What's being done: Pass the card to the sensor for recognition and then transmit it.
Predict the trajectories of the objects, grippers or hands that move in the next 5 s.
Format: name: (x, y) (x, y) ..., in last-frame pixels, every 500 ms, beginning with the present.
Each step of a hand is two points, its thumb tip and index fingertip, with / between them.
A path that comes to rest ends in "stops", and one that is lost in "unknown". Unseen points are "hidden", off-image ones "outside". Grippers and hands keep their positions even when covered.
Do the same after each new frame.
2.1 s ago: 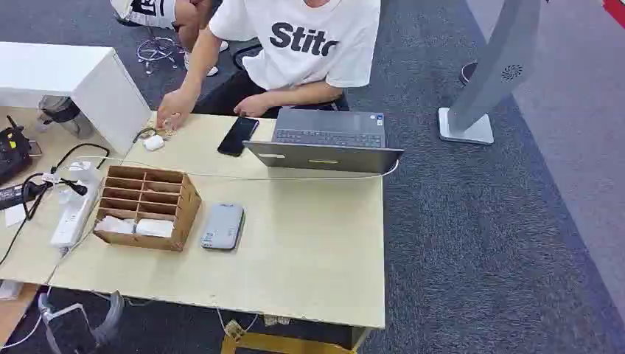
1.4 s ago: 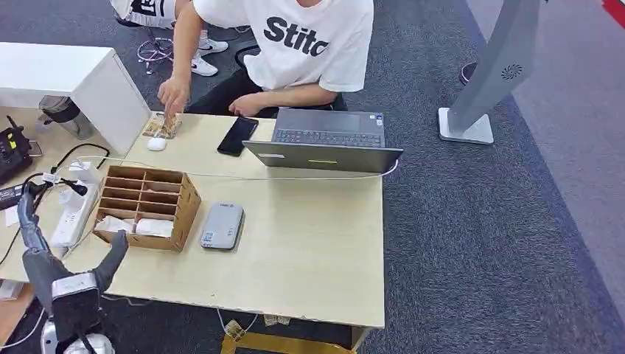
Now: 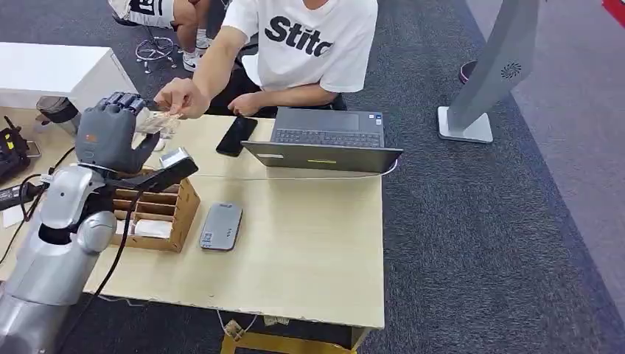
tan printed card: (157, 122) (177, 145) (196, 172) (204, 207) (209, 223) (211, 202) (194, 153) (193, 138) (193, 124) (203, 131) (205, 131)
robot hand: (157, 134)/(142, 101) (175, 150)/(169, 127) (194, 170)/(195, 156) (204, 206)/(208, 191) (207, 224)/(211, 208) (207, 203)/(210, 188) (188, 154)/(186, 138) (183, 139)/(171, 99) (179, 123)/(157, 61) (174, 175)/(175, 112) (149, 232)/(175, 173)
human hand on the left: (183, 111)/(172, 111) (214, 94)/(206, 97) (237, 81)/(232, 86) (234, 88)/(228, 95) (237, 94)/(230, 103) (229, 90)/(223, 99) (212, 86)/(206, 92) (205, 101)/(196, 105) (198, 116)/(187, 118) (199, 122)/(190, 126) (200, 119)/(189, 126)
human hand on the right: (229, 105)/(235, 113) (225, 97)/(230, 106) (221, 92)/(225, 101) (222, 97)/(224, 104) (228, 101)/(226, 106) (228, 97)/(225, 105) (226, 90)/(219, 100) (227, 93)/(219, 104) (227, 97)/(220, 107) (223, 93)/(218, 106) (219, 88)/(217, 104)

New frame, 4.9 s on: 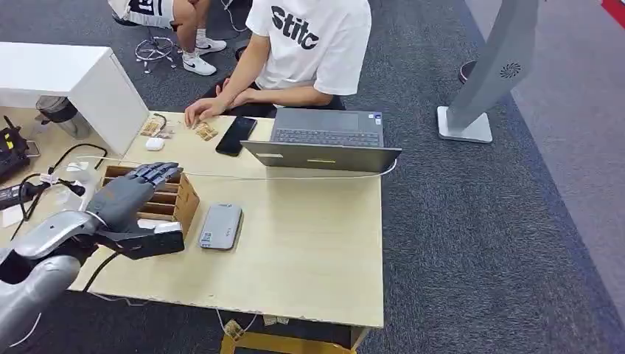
tan printed card: hidden hidden hidden hidden hidden hidden hidden (144, 235) (142, 225) (128, 175) (137, 129)
robot hand: (156, 228)/(182, 169) (122, 250)/(147, 188) (133, 257)/(151, 197) (136, 260)/(151, 200) (139, 262)/(151, 203) (140, 264)/(149, 206) (135, 248)/(143, 220) (134, 238)/(139, 225) (135, 223)/(140, 213) (118, 171)/(126, 163) (128, 127)/(138, 119)
human hand on the left: (200, 119)/(189, 126) (200, 119)/(189, 127) (200, 119)/(190, 126) (201, 119)/(191, 126) (201, 119)/(191, 126) (201, 118)/(191, 126) (201, 118)/(191, 126) (201, 118)/(191, 126) (201, 119)/(192, 126) (196, 112)/(186, 119) (142, 99)/(149, 123)

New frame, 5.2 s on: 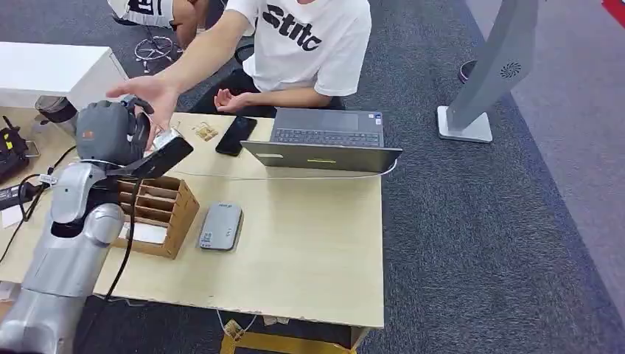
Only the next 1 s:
tan printed card: (148, 118) (208, 133) (221, 127)
robot hand: (143, 116)/(152, 110) (201, 129)/(211, 124) (216, 135)/(224, 115)
human hand on the left: (108, 94)/(127, 129) (187, 139)/(208, 164) (202, 141)/(223, 162)

